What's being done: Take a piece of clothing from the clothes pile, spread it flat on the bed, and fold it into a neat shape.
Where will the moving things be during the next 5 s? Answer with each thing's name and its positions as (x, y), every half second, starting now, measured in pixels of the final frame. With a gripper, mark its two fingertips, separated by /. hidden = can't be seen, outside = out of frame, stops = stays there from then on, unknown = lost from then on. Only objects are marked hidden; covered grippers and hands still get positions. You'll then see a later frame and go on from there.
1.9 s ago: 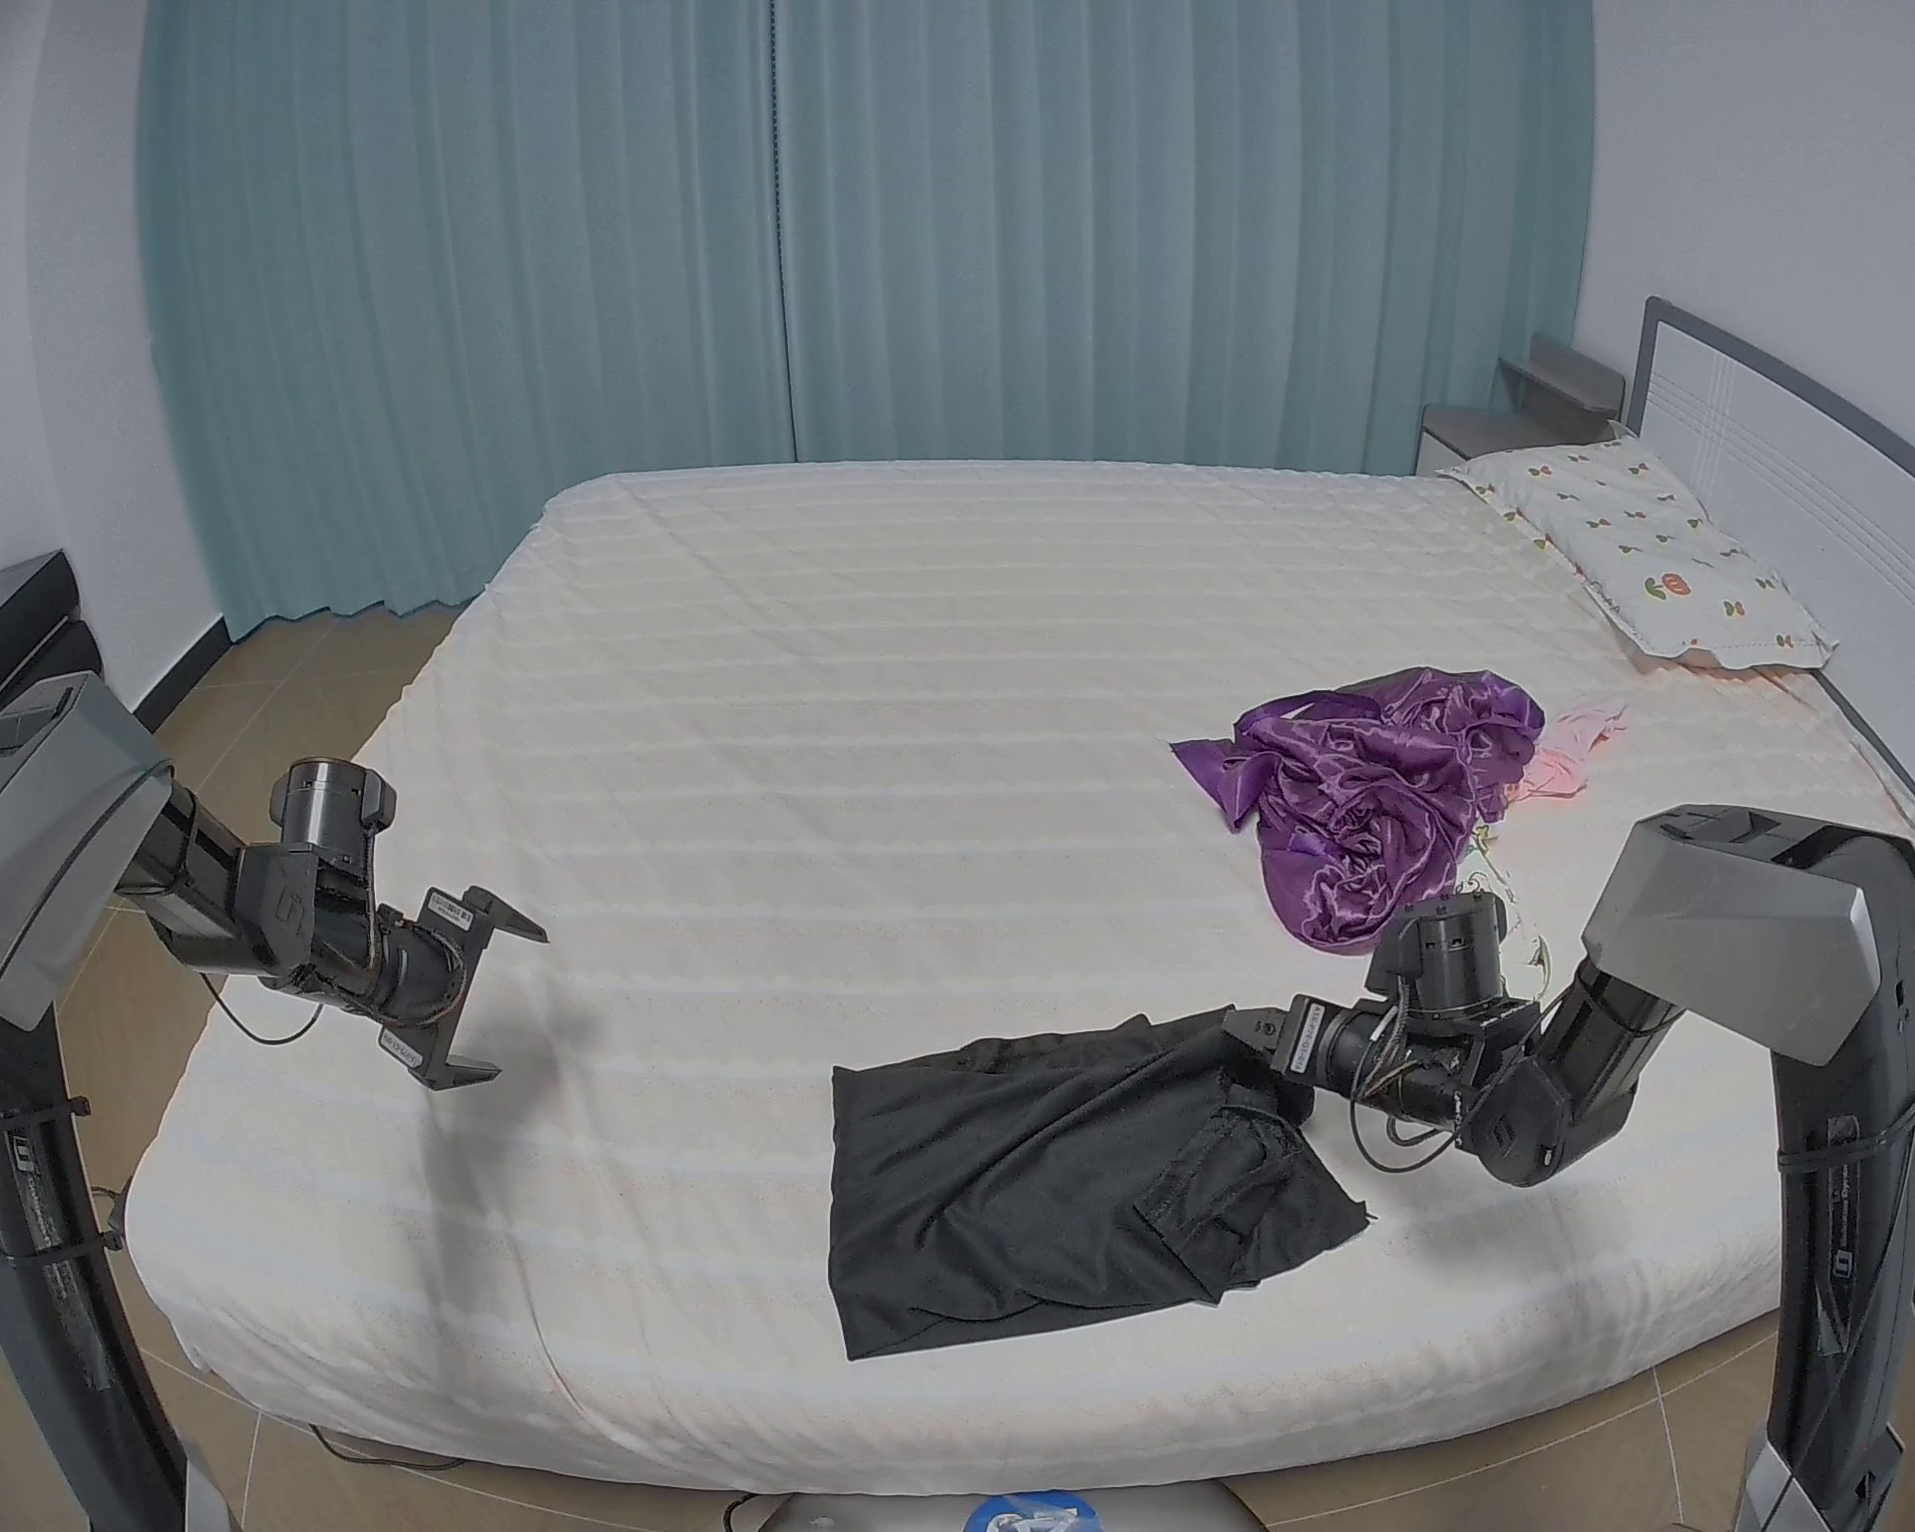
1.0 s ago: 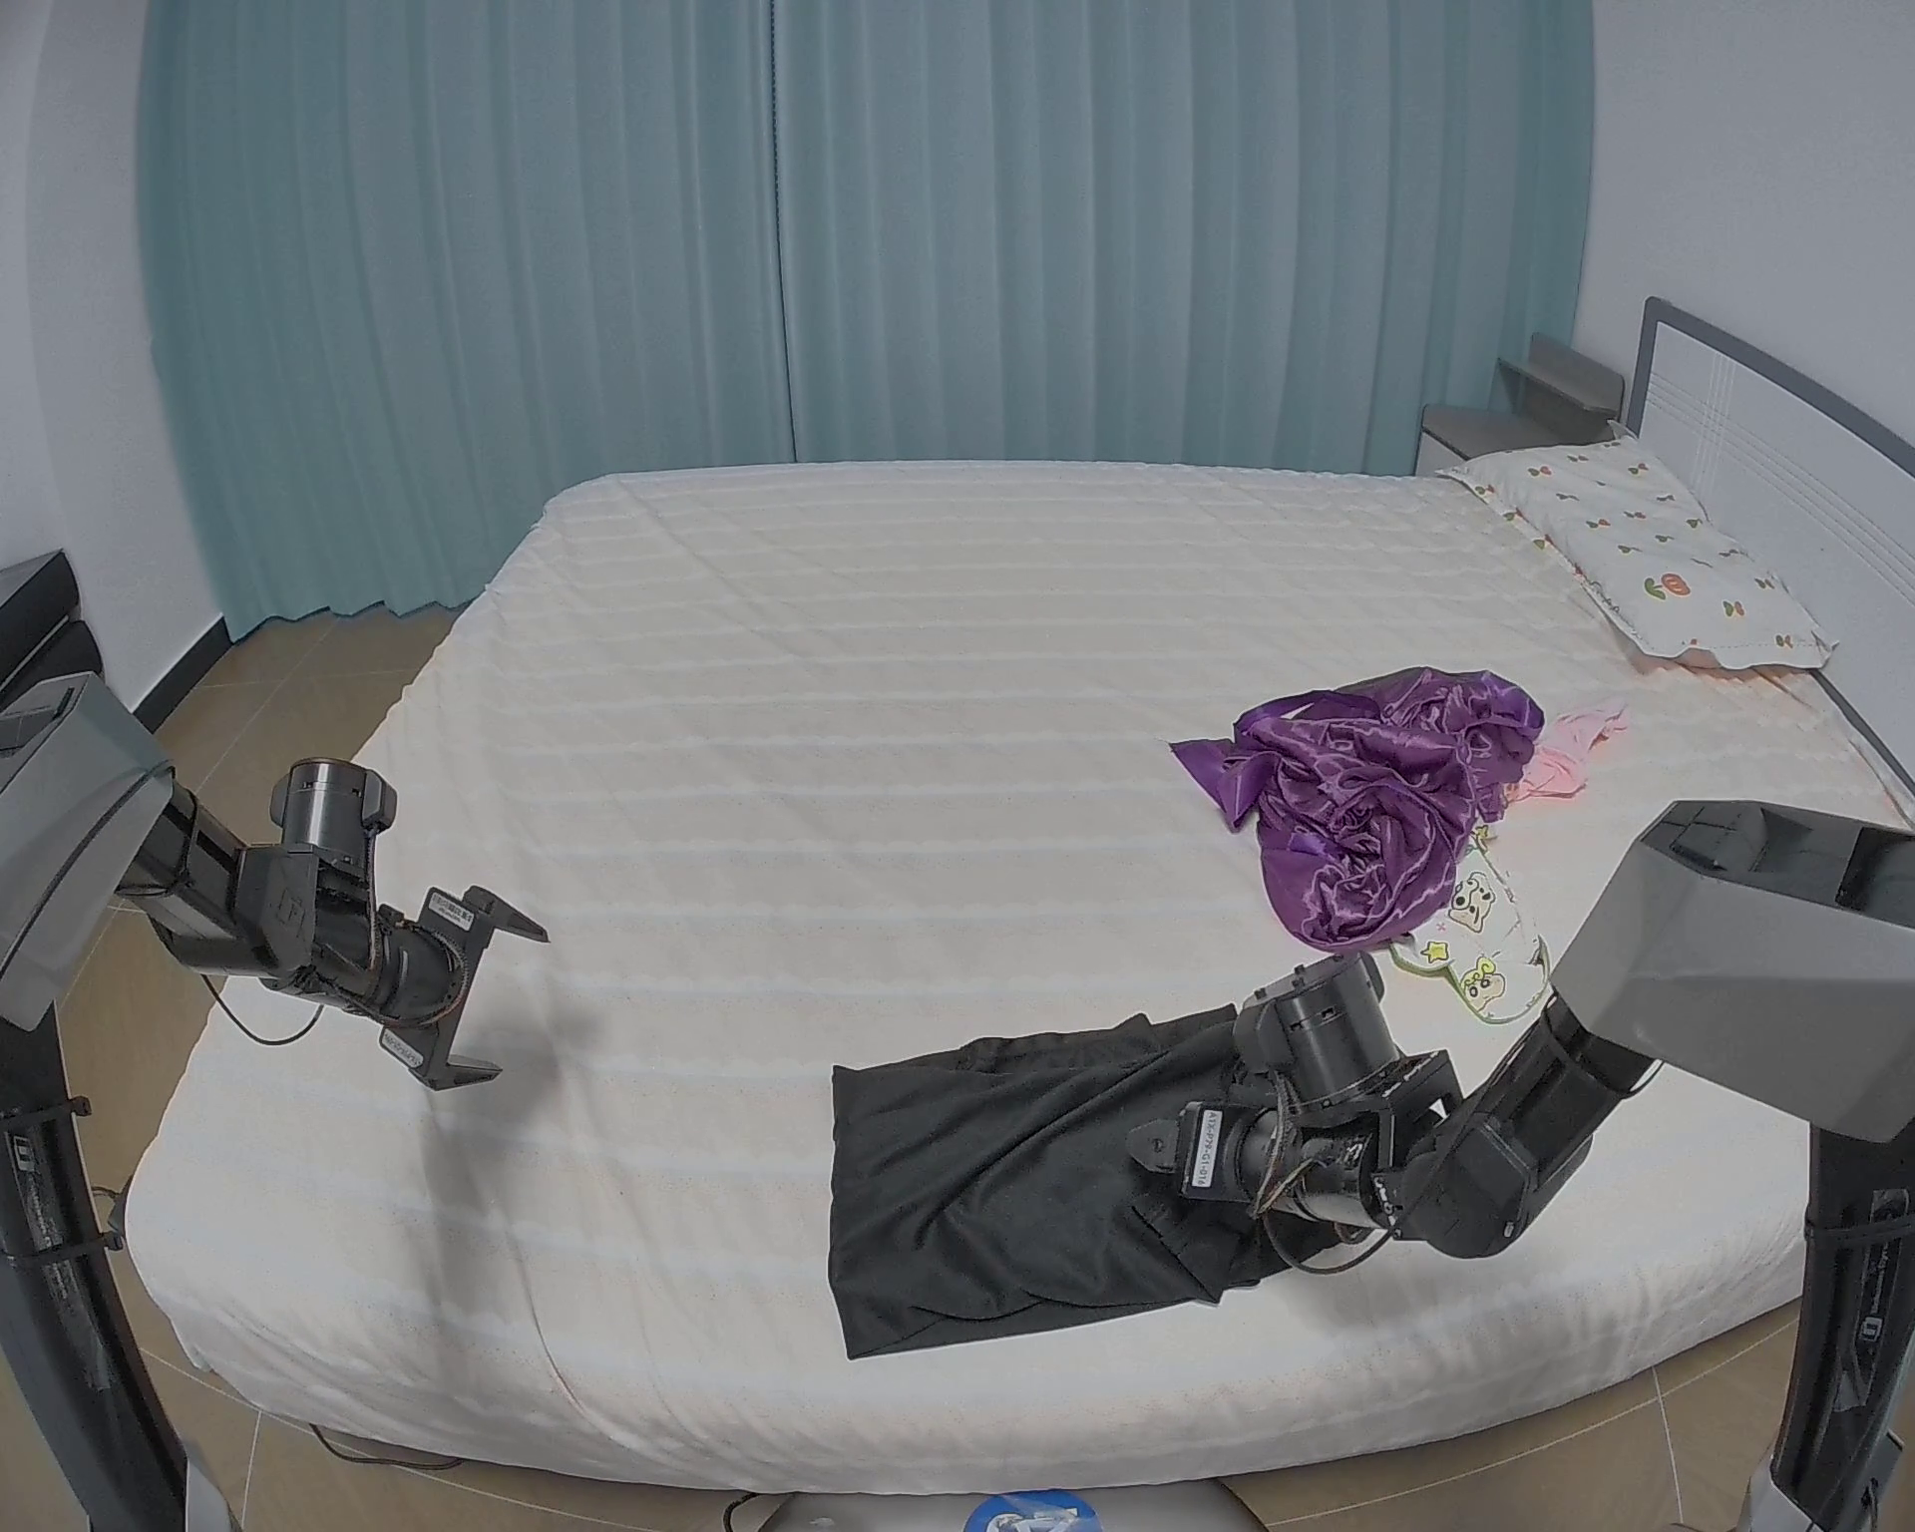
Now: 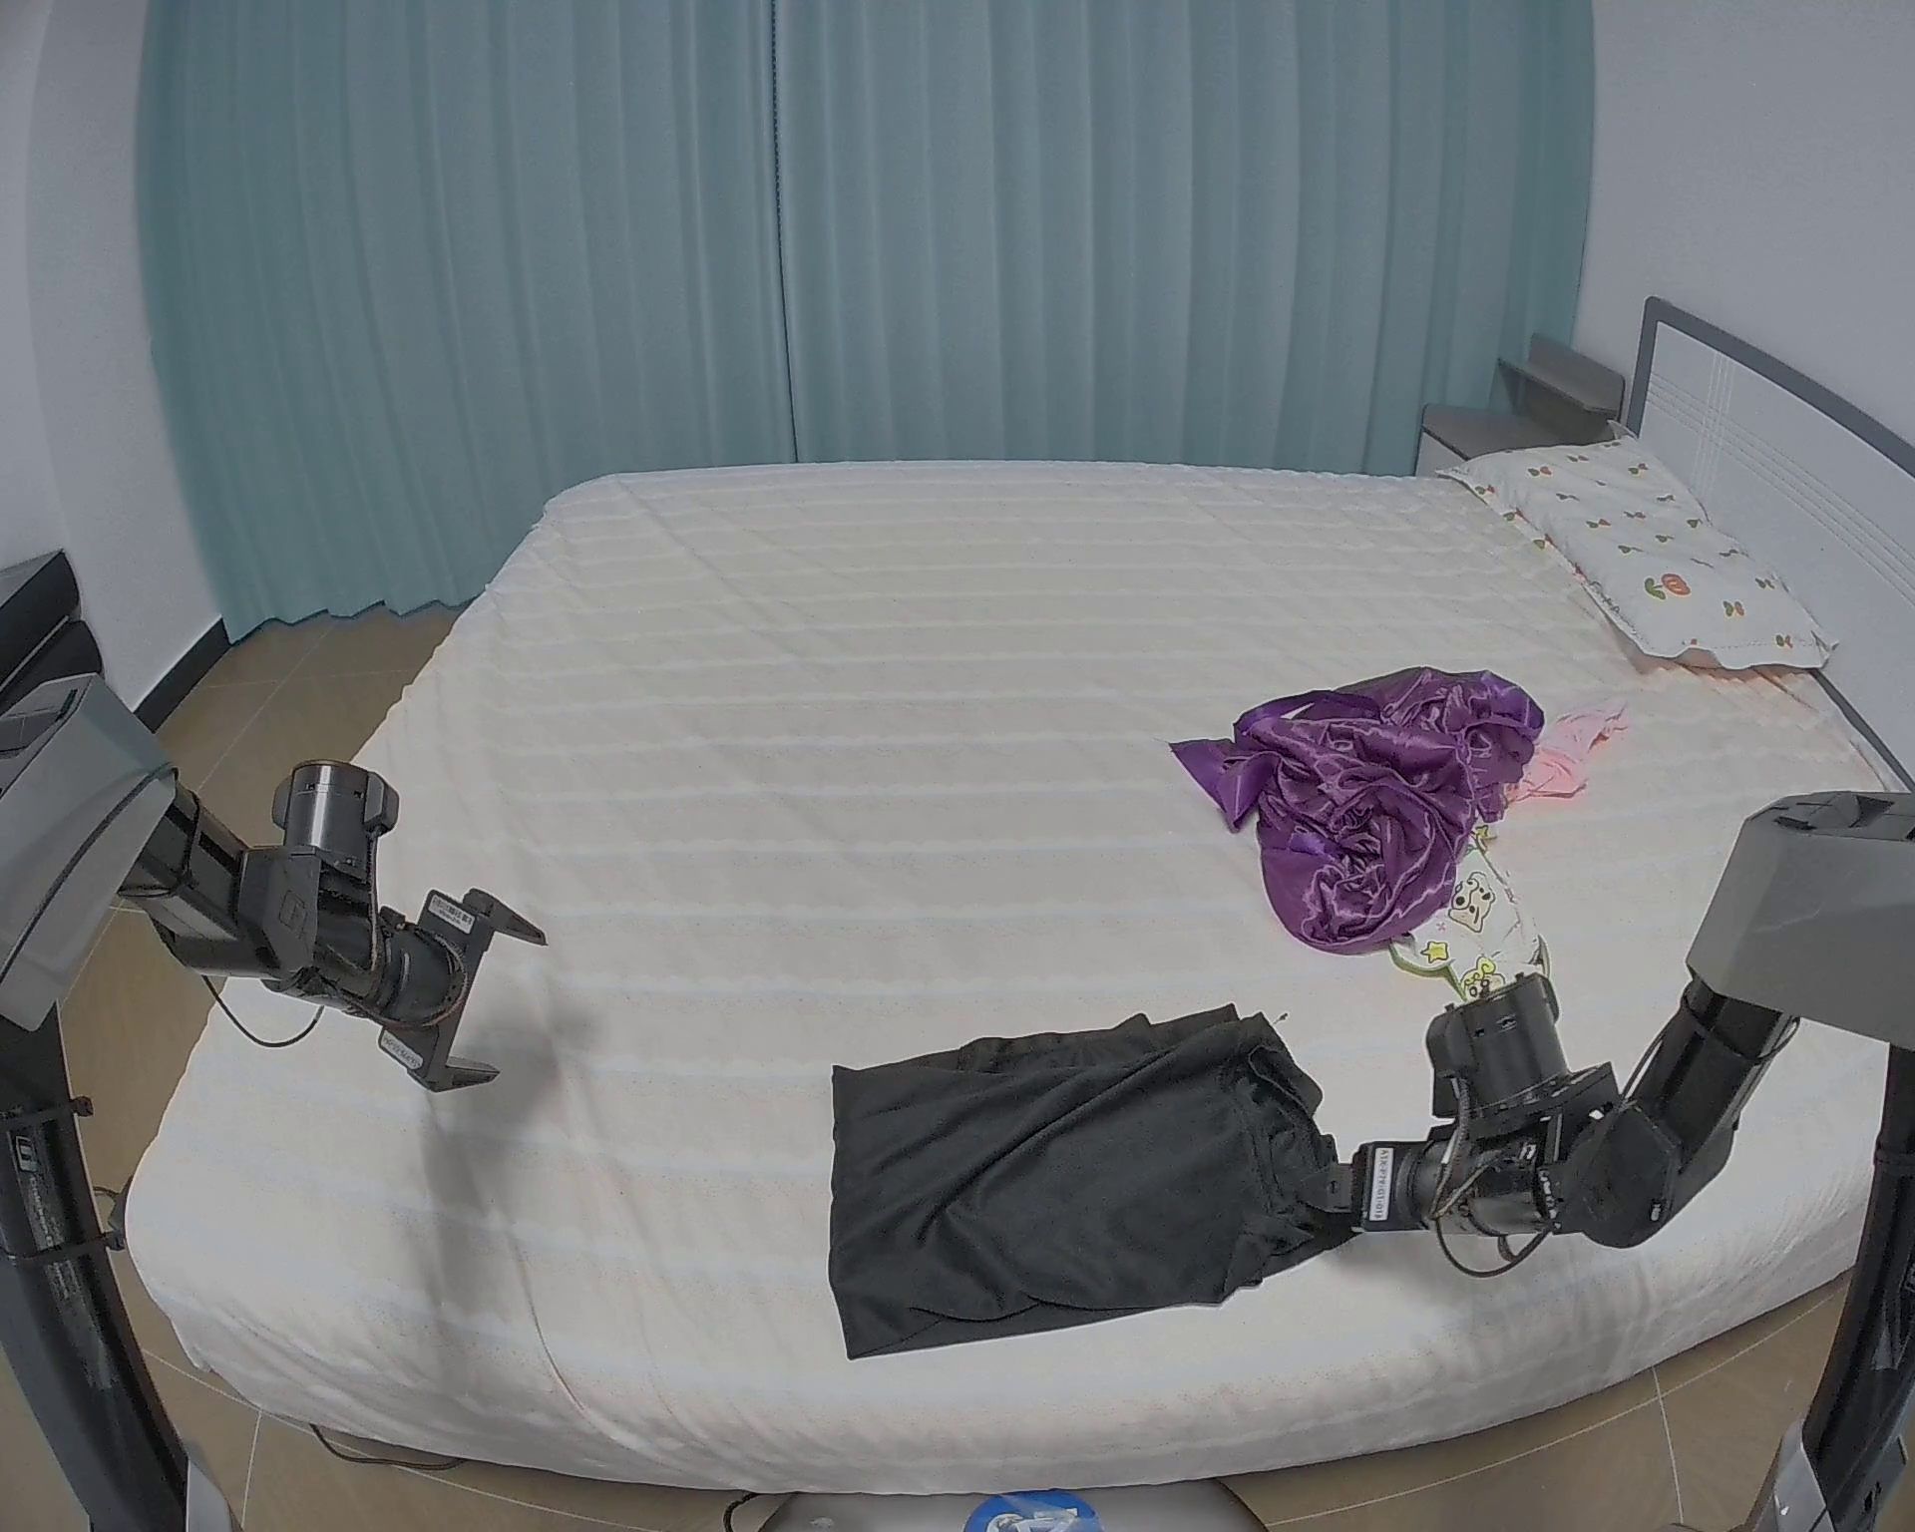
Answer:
robot's right gripper: (1323, 1171)/(1446, 1173) (1306, 1138)/(1411, 1173) (1244, 1214)/(1325, 1228) (1330, 1228)/(1337, 1229) (1281, 1112)/(1383, 1142) (1226, 965)/(1322, 1015) (1189, 989)/(1282, 1035) (1260, 989)/(1265, 991) (1278, 968)/(1283, 972) (1261, 953)/(1317, 1001) (1282, 1014)/(1369, 1073)

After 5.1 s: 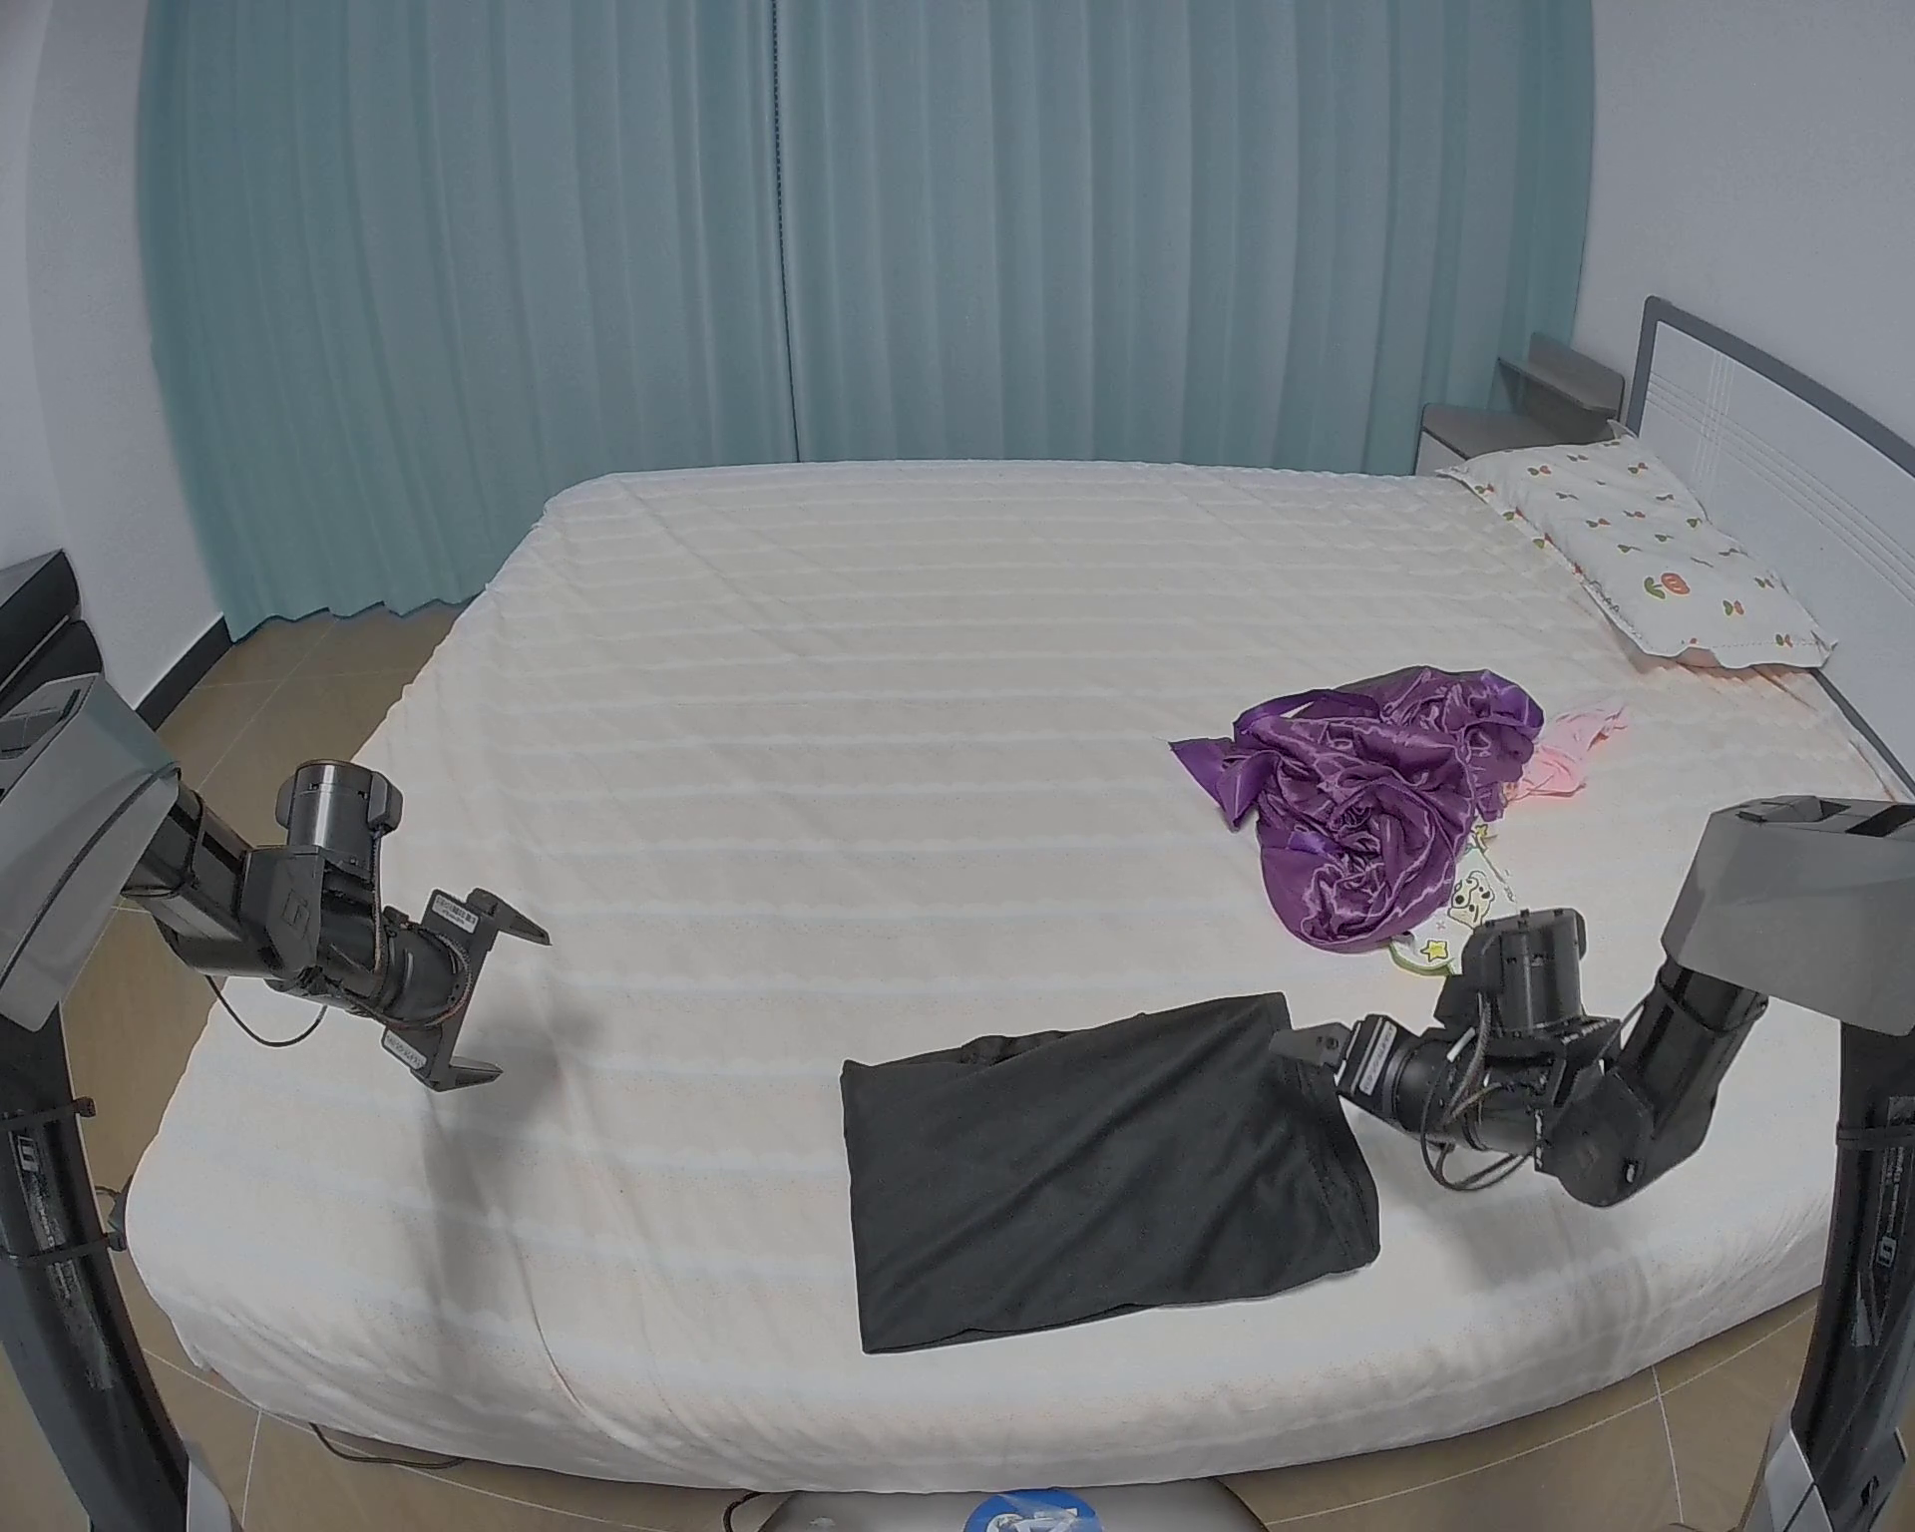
black trousers: (1107, 1173) (1107, 1173) (1108, 1174) (1109, 1177) (1110, 1179) (1110, 1179) (1111, 1178) (1113, 1176) (1134, 1174) (1147, 1155) (1149, 1132)
robot's right gripper: (1279, 1055)/(1370, 1103) (1280, 1184)/(1380, 1192) (1343, 1223)/(1351, 1223) (1379, 1227)/(1384, 1227) (1338, 1178)/(1433, 1180) (1261, 1117)/(1347, 1120) (1200, 1124)/(1275, 1123) (1231, 1132)/(1238, 1132) (1264, 1110)/(1271, 1112) (1279, 1102)/(1285, 1105) (1278, 1083)/(1284, 1085)

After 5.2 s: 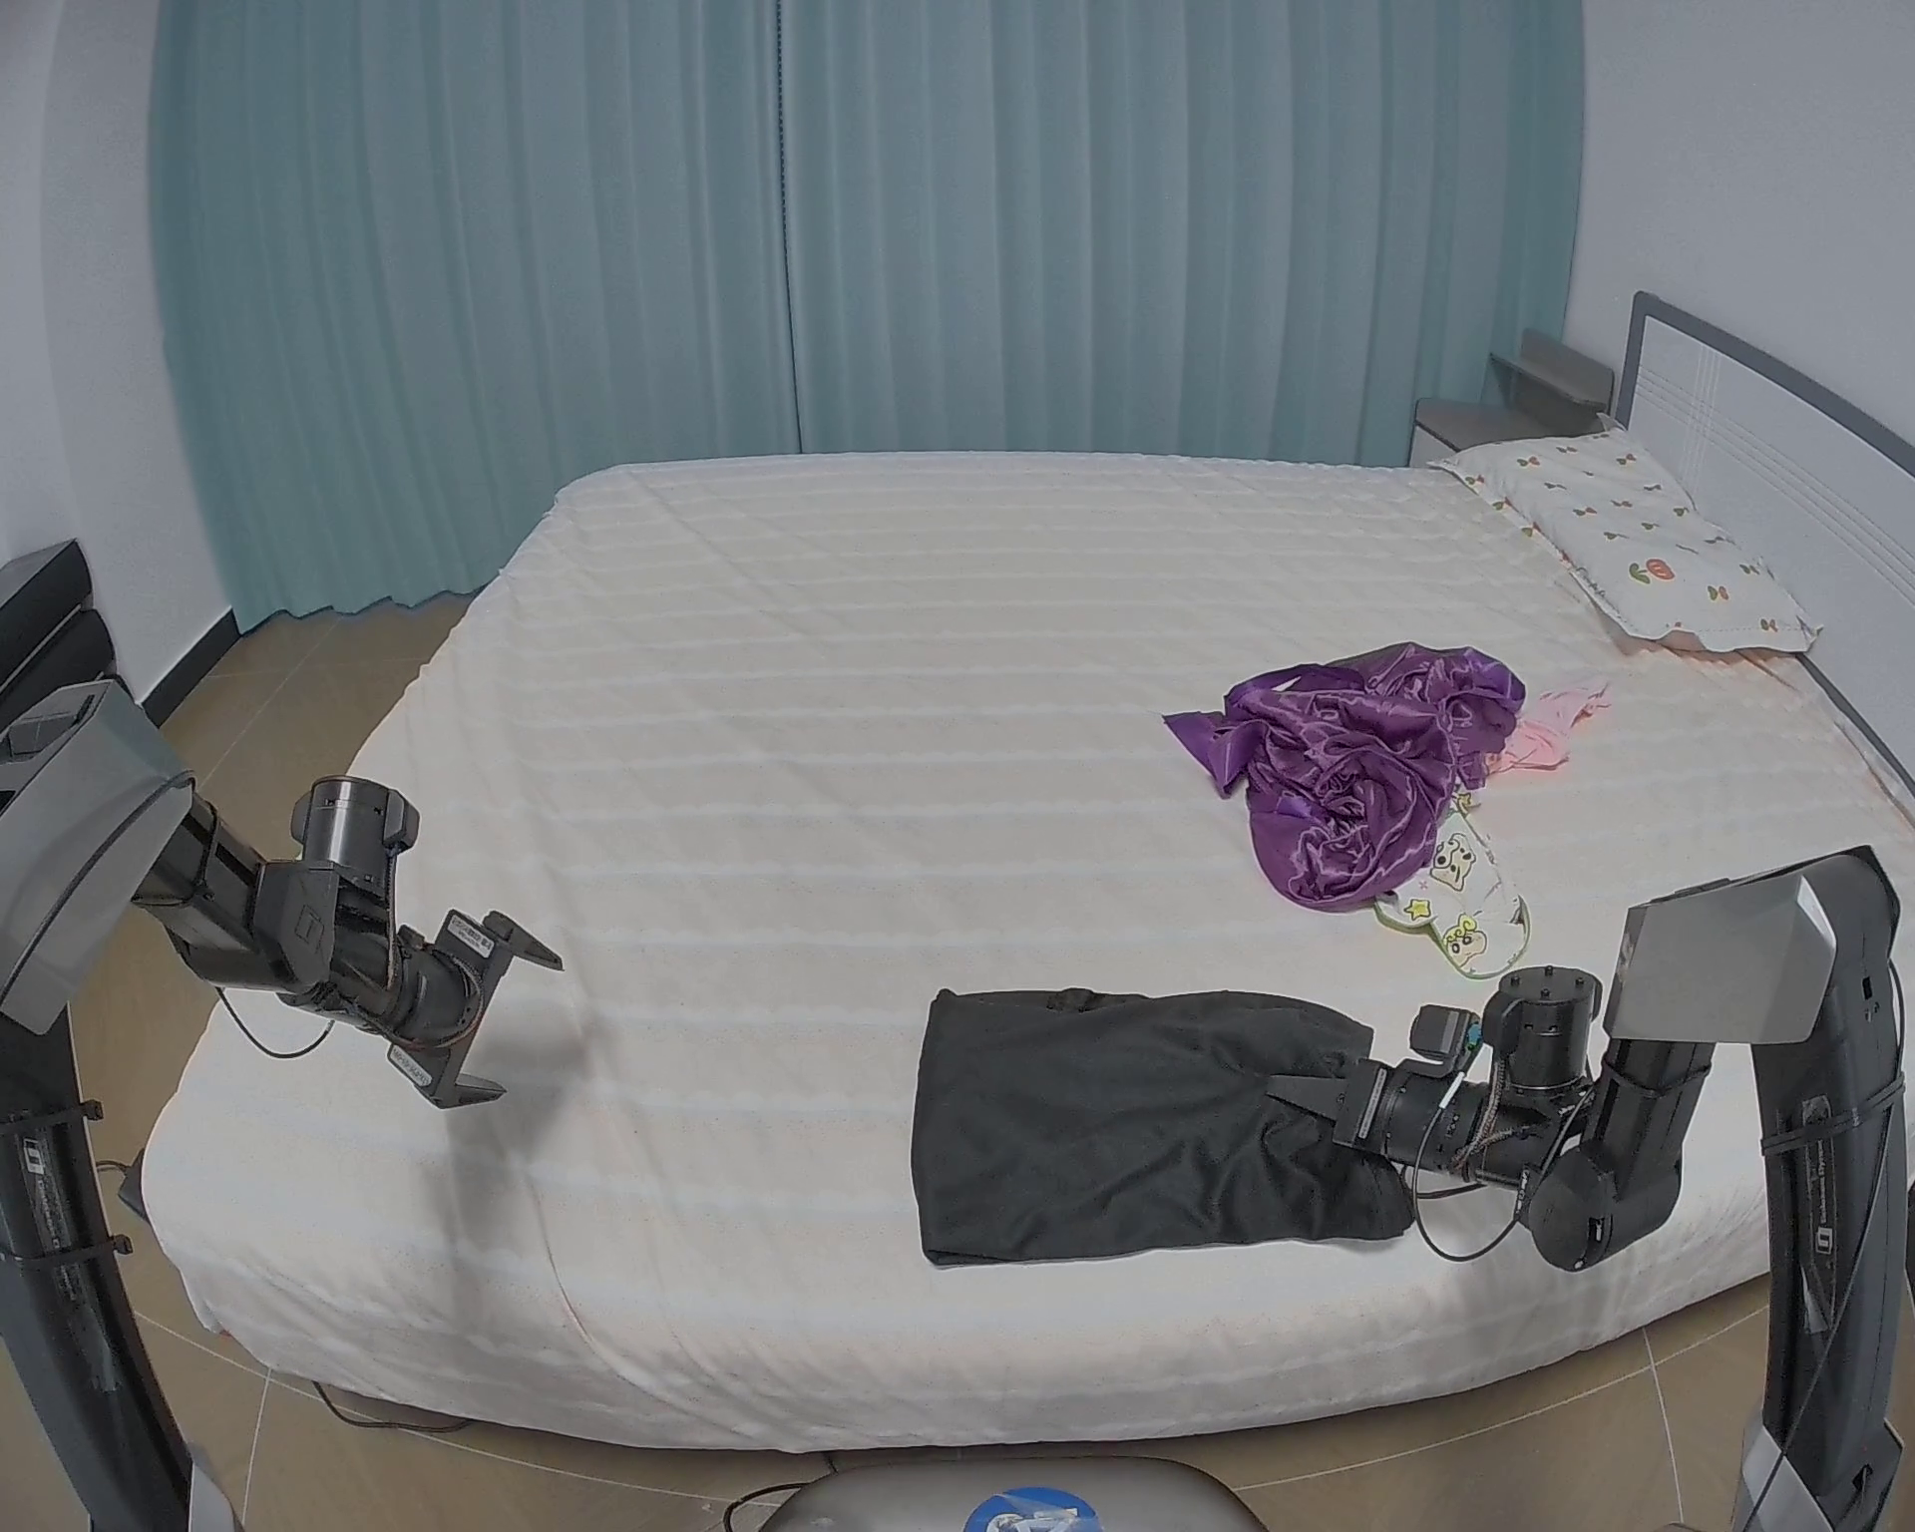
black trousers: (1149, 1125) (1185, 1116) (1194, 1110) (1206, 1110) (1219, 1106) (1226, 1102) (1167, 1110) (1143, 1128) (1146, 1149) (1146, 1170) (1146, 1179)
robot's right gripper: (1279, 1069)/(1285, 1071) (1324, 1050)/(1330, 1052) (1329, 1048)/(1336, 1050) (1342, 1048)/(1348, 1050) (1356, 1042)/(1362, 1045) (1366, 1039)/(1372, 1042) (1320, 1022)/(1380, 1051) (1341, 1026)/(1408, 1067) (1329, 1033)/(1367, 1070) (1358, 1034)/(1361, 1038) (1354, 1043)/(1406, 1095)

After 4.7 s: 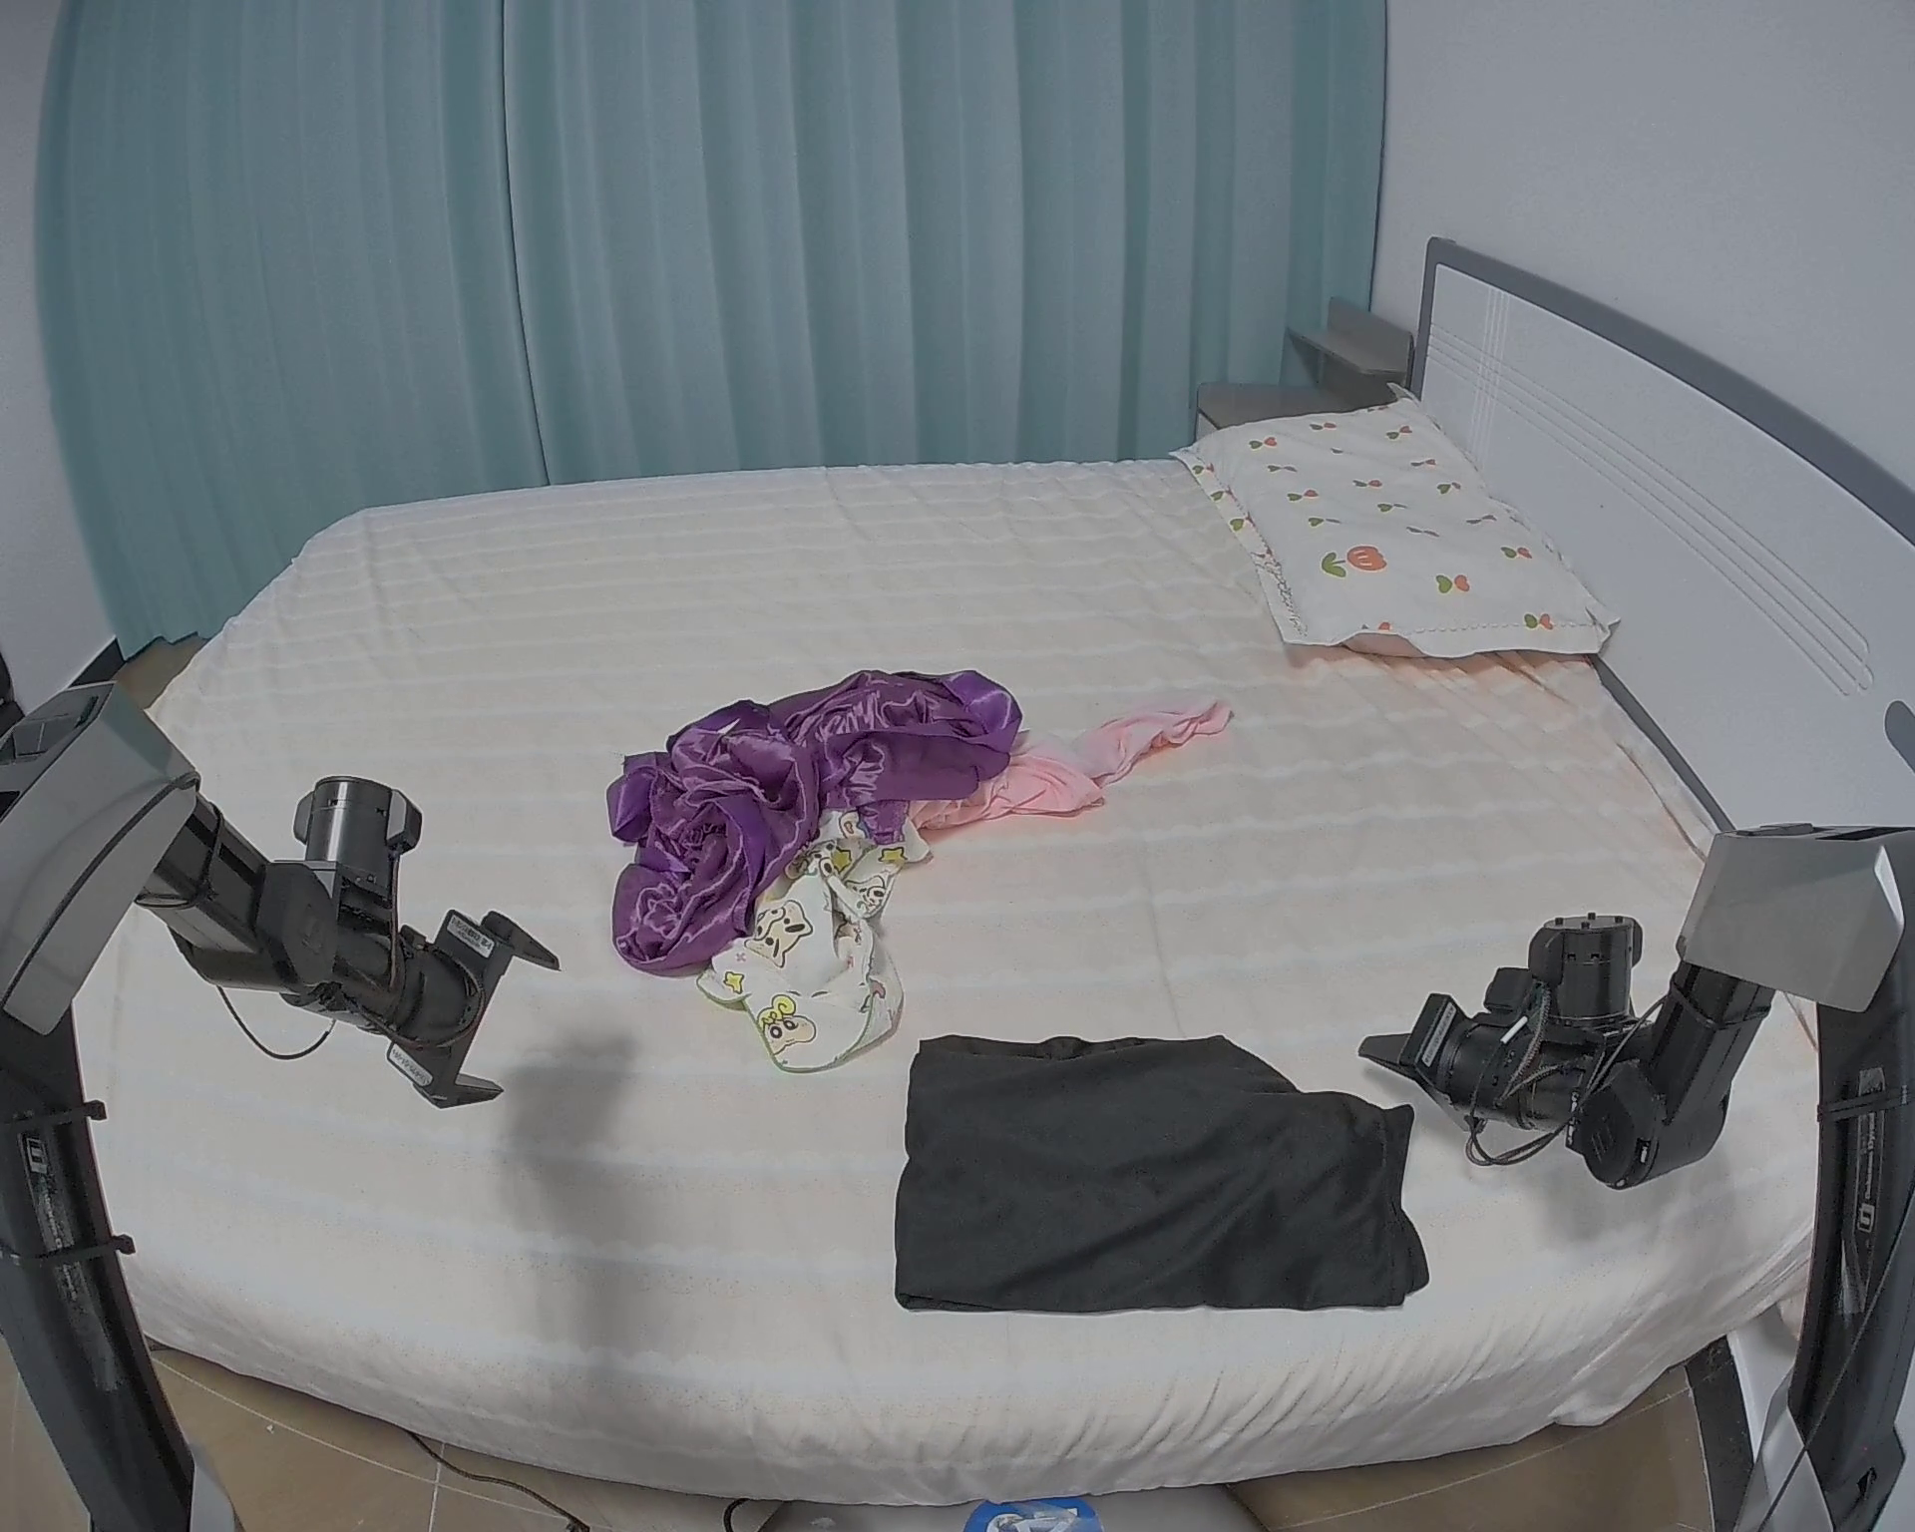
robot's right gripper: (1370, 1040)/(1373, 1043) (1336, 1046)/(1402, 1108) (1338, 1072)/(1344, 1078) (1378, 1031)/(1388, 1044) (1382, 1035)/(1452, 1082) (1378, 1179)/(1449, 1192) (1408, 1233)/(1413, 1234) (1417, 1255)/(1450, 1255) (1361, 1067)/(1433, 1100) (1235, 1027)/(1309, 1069) (1257, 990)/(1325, 1039)

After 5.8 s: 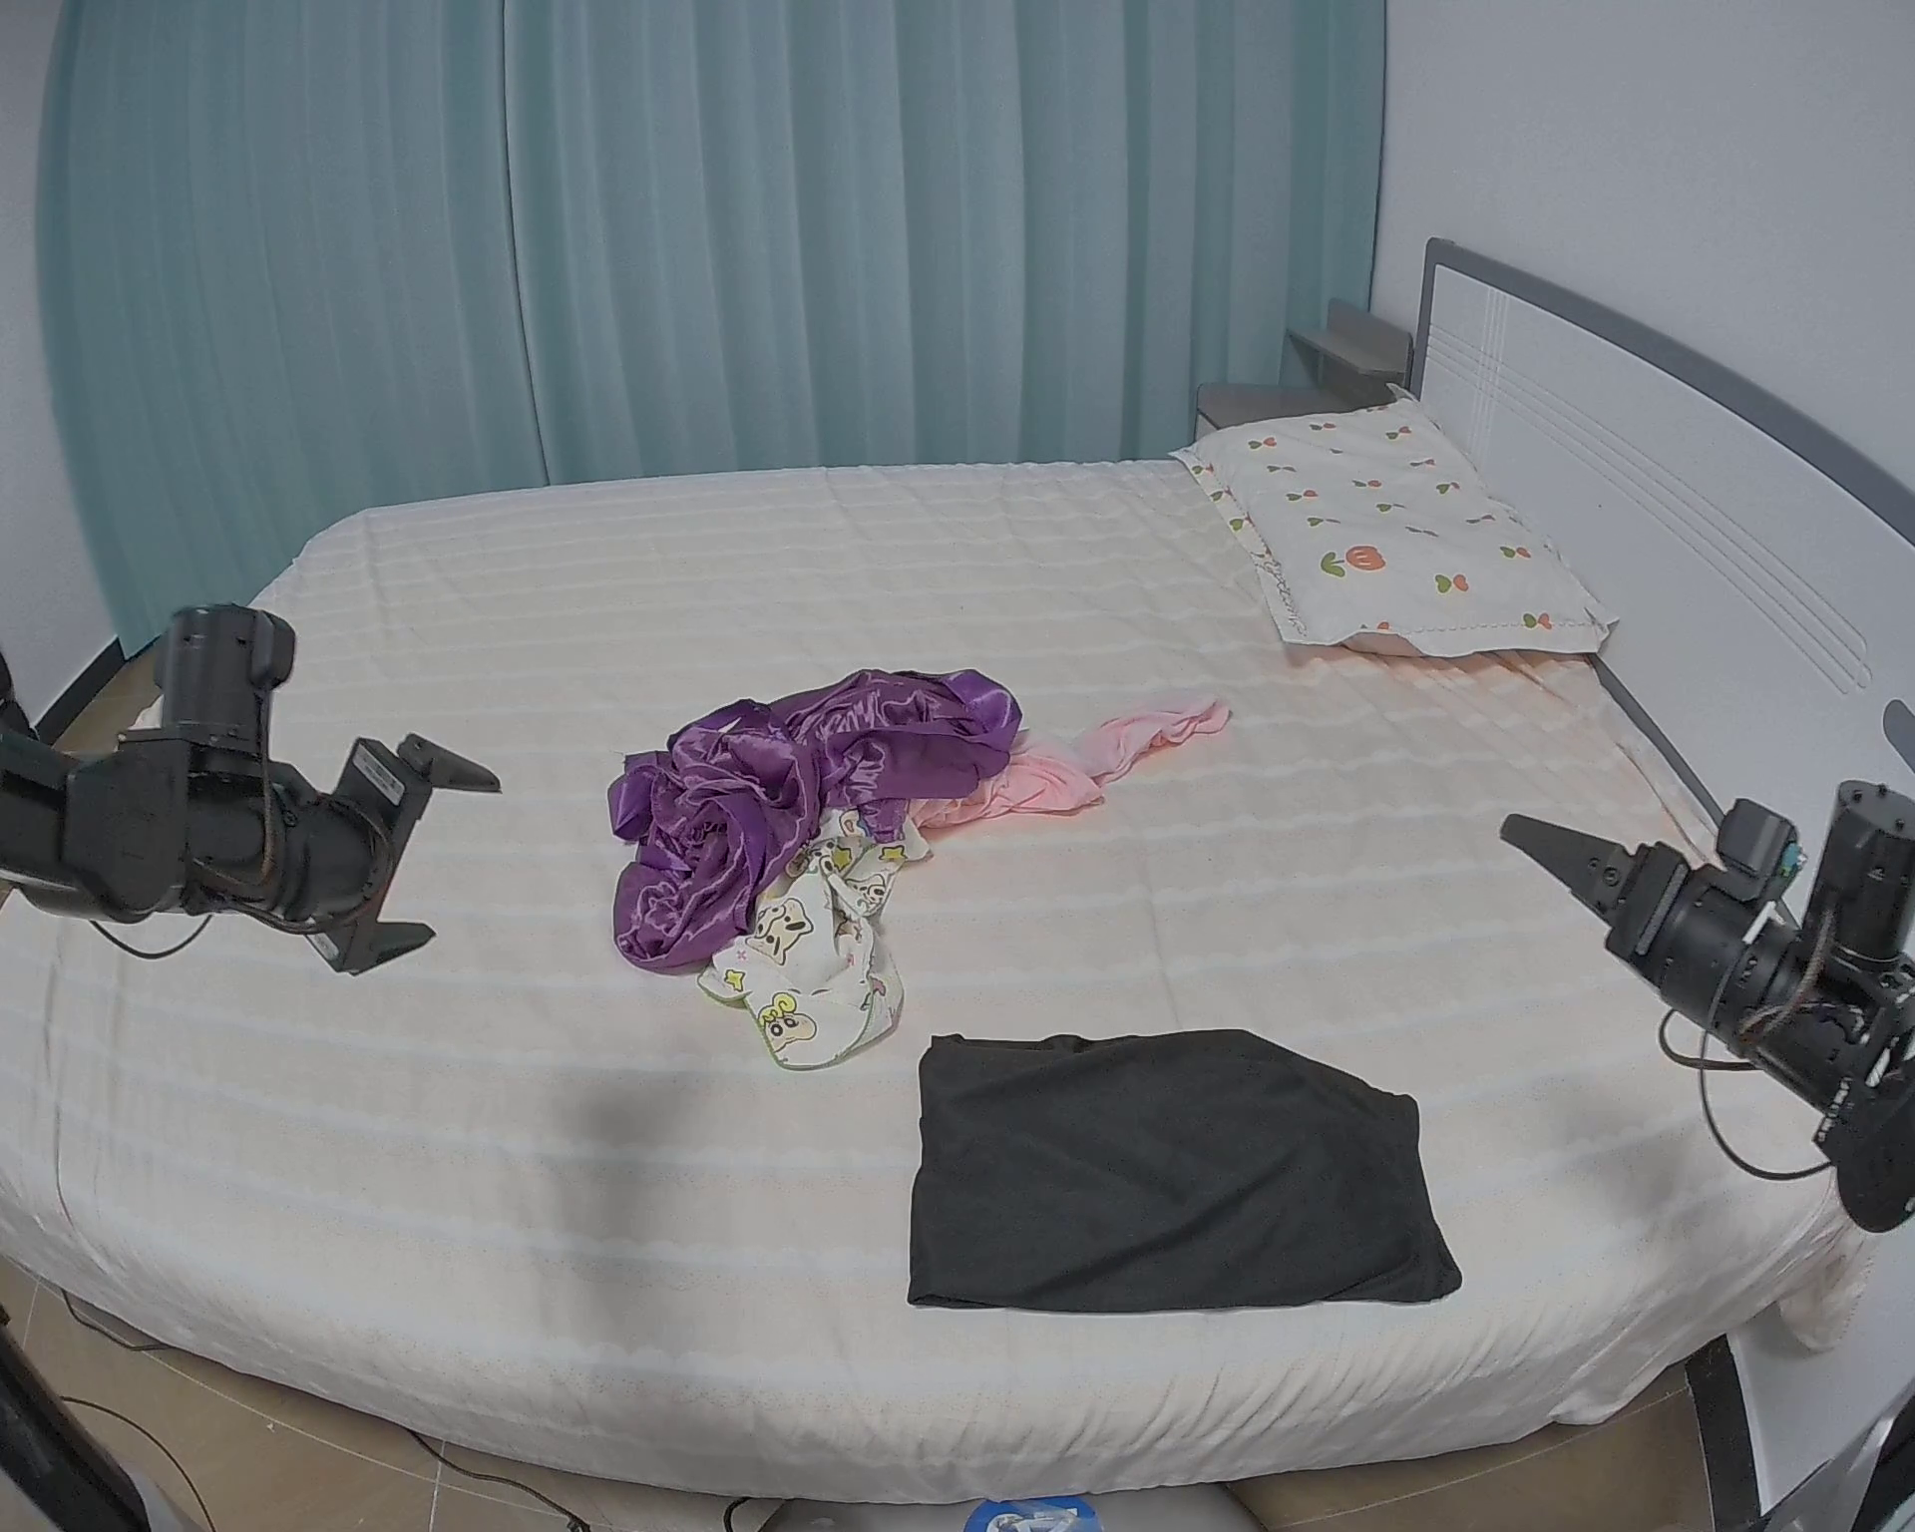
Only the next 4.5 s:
robot's left gripper: (420, 915)/(483, 771) (218, 843)/(291, 699) outside outside/(50, 1158) (29, 1210)/(163, 1280) (79, 1259)/(211, 1335) (106, 1268)/(238, 1362) (83, 1261)/(224, 1347) (106, 1281)/(247, 1367) (106, 1281)/(245, 1365)
robot's right gripper: (1534, 819)/(1599, 880) (1776, 944)/(1826, 959) outside outside (1833, 1290)/outside (1796, 1298)/(1899, 1225) stops

